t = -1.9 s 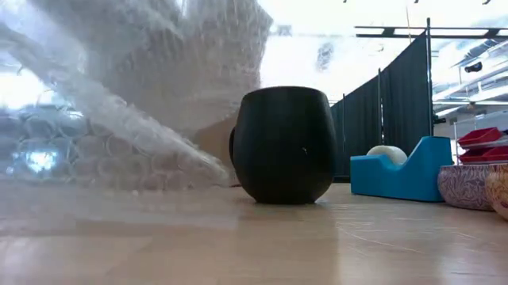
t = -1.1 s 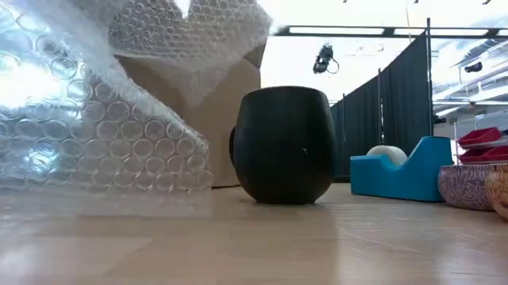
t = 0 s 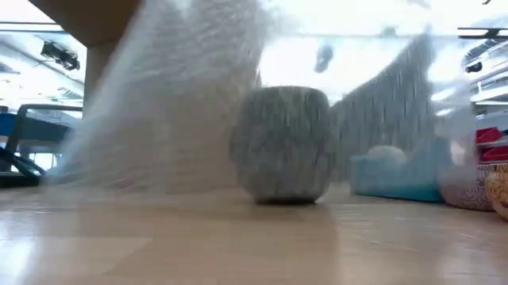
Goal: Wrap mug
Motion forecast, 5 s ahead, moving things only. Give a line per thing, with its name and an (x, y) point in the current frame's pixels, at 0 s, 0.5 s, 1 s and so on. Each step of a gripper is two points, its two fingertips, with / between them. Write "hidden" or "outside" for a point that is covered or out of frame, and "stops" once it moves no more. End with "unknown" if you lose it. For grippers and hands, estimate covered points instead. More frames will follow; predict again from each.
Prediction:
black mug: (283, 145) (283, 145) (283, 145) (291, 146) (297, 147) (300, 148) (304, 148) stops
clear bubble wrap sheet: (274, 95) (365, 55) (349, 75) (362, 78) (344, 71) (280, 49) (216, 28) (179, 49) (177, 98) (221, 113) (237, 115)
left gripper: outside outside (213, 78)/(206, 84) (253, 108)/(230, 120) (278, 127)/(245, 142) outside outside outside outside outside outside

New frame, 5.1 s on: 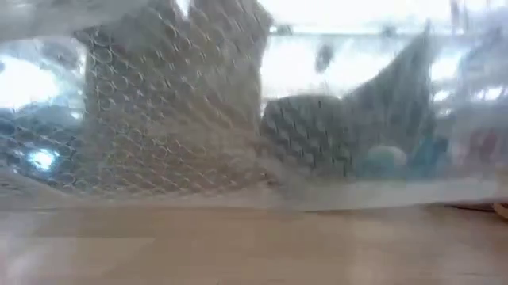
black mug: (305, 148) (305, 148) (305, 148) (305, 148) (305, 148) (310, 148) (317, 147) (310, 126) (273, 72) (189, 90) (132, 116)
clear bubble wrap sheet: (238, 115) (235, 126) (232, 137) (230, 146) (238, 162) (238, 174) (238, 186) (235, 202) (228, 213) stops
left gripper: outside outside outside (81, 82)/(67, 79) (218, 154)/(194, 158) (194, 131)/(183, 133) (194, 133)/(185, 138) (68, 172)/(37, 180) outside outside outside
right gripper: outside outside outside (319, 70)/(337, 66) (321, 123)/(345, 119) (333, 129)/(353, 127) (337, 127)/(350, 129) (323, 111)/(333, 114) (293, 50)/(306, 54) (205, 54)/(207, 59) (145, 67)/(136, 73)

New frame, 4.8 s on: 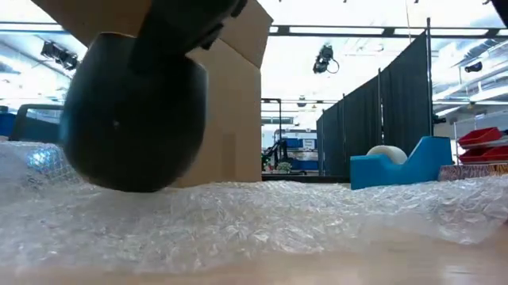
black mug: (133, 112) (129, 122) (125, 131) (124, 133) (124, 133) (124, 133) (124, 133) (124, 133) (125, 133) (135, 129) (132, 131)
clear bubble wrap sheet: (226, 215) (226, 216) (226, 217) (226, 217) (225, 215) (218, 208) (212, 200) (209, 192) (204, 177) (202, 173) (200, 177)
left gripper: outside outside outside outside outside outside outside (83, 20)/(71, 24) (155, 45)/(143, 49) (181, 45)/(168, 49) (143, 34)/(131, 38)

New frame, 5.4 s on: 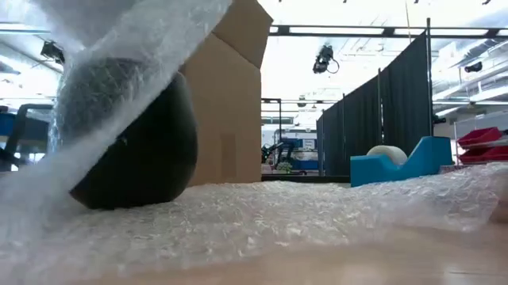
clear bubble wrap sheet: (198, 180) (202, 202) (210, 210) (217, 218) (218, 220) (218, 220) (217, 218) (216, 215) (194, 176) stops
left gripper: (103, 24)/(91, 28) outside outside outside outside outside outside outside (113, 55)/(100, 60) (139, 67)/(125, 71) (136, 67)/(123, 71)

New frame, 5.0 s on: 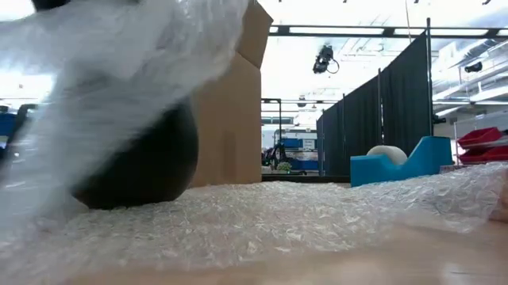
clear bubble wrap sheet: (194, 173) (196, 176) (197, 180) (195, 184) (194, 187) (193, 188) (193, 188) (191, 188) (190, 188) (183, 178) (174, 163)
left gripper: (136, 67)/(123, 71) (134, 65)/(121, 69) (131, 64)/(118, 68) (107, 39)/(86, 44) outside outside outside outside outside outside (107, 34)/(95, 38)

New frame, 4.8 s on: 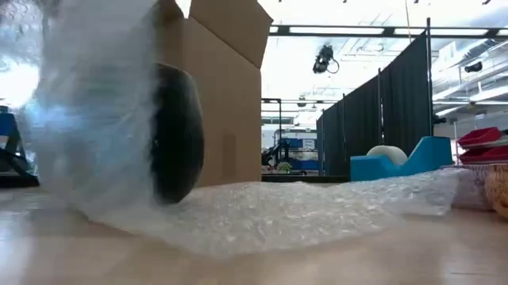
clear bubble wrap sheet: (175, 162) (173, 165) (171, 163) (173, 156) (175, 152) (176, 151) (179, 150) (180, 148) (181, 146) (182, 143) (181, 149)
left gripper: (107, 28)/(95, 32) (107, 44)/(95, 48) (107, 44)/(95, 48) (105, 44)/(93, 48) (103, 44)/(91, 48) (105, 41)/(93, 45) (107, 40)/(95, 44) (107, 47)/(95, 51) (108, 52)/(96, 56) (111, 54)/(99, 58) (107, 51)/(95, 55)
right gripper: outside (181, 18)/(188, 24) (166, 23)/(173, 30) (150, 43)/(158, 50) (146, 57)/(156, 64) (167, 61)/(177, 66) (184, 67)/(194, 72) outside outside (179, 30)/(187, 36) (160, 55)/(176, 58)

